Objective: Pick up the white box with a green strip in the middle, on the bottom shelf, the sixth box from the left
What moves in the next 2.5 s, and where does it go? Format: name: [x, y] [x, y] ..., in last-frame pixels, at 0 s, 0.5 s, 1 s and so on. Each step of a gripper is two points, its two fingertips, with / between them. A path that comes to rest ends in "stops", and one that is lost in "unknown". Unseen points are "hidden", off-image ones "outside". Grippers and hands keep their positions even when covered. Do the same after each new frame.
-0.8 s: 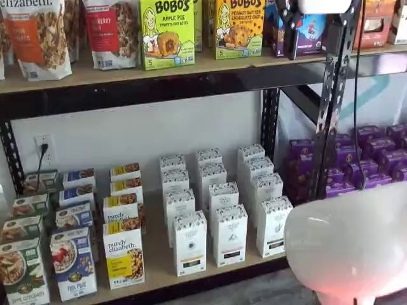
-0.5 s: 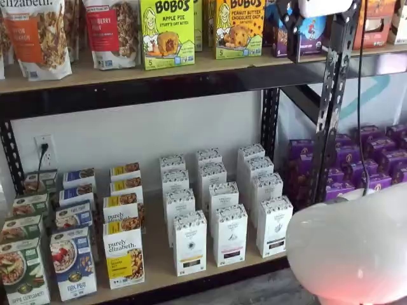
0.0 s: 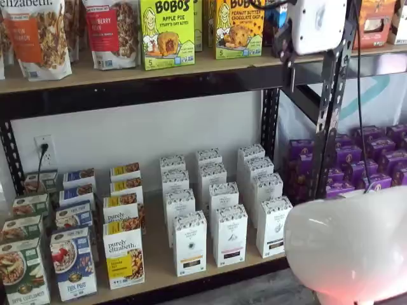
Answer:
robot gripper: [291, 91]/[328, 86] [283, 137]/[318, 131] [280, 175]/[312, 169] [278, 199]/[309, 192] [274, 208]/[304, 202] [270, 215]/[300, 208]

